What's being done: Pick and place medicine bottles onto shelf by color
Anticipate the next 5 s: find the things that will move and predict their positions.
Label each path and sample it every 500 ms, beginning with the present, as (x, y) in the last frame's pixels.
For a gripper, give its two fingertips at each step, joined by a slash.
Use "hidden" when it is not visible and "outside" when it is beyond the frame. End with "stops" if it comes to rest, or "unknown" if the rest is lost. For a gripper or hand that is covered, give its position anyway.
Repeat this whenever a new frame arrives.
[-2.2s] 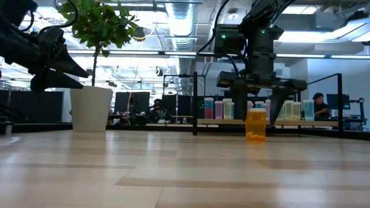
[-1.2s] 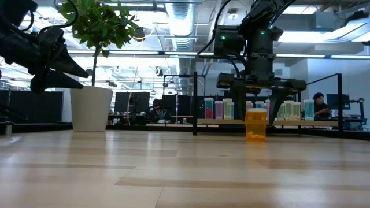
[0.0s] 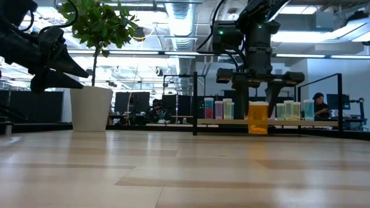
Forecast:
orange pill bottle with white cap: (258, 118) (251, 106) (251, 107) (250, 107) (249, 107) stops
robot's right gripper: (248, 115)/(268, 116) (244, 104)/(262, 104) (245, 104)/(262, 104) (245, 105)/(260, 105) (242, 105)/(257, 106) (240, 104)/(255, 106) (239, 104)/(255, 106) (238, 104)/(256, 106) (234, 99)/(258, 102) (239, 52)/(261, 62) (249, 18)/(260, 39)

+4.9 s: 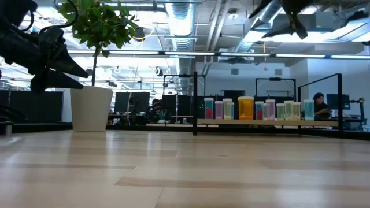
robot's left gripper: (83, 89)/(88, 80) (83, 89)/(88, 80) (83, 89)/(88, 80) (83, 89)/(88, 80) (83, 89)/(88, 80) (83, 89)/(88, 80) (83, 88)/(88, 79) (85, 85)/(91, 75) (77, 88)/(87, 81) (67, 89)/(78, 83) (54, 89)/(67, 84)
robot's right gripper: (248, 19)/(261, 37) (261, 6)/(259, 28) (270, 36)/(265, 56) (270, 54)/(267, 71) (270, 61)/(268, 78) (271, 61)/(268, 78) (271, 62)/(268, 78) (271, 67)/(269, 82) (281, 82)/(279, 95) (277, 72)/(282, 85) (281, 67)/(289, 78)

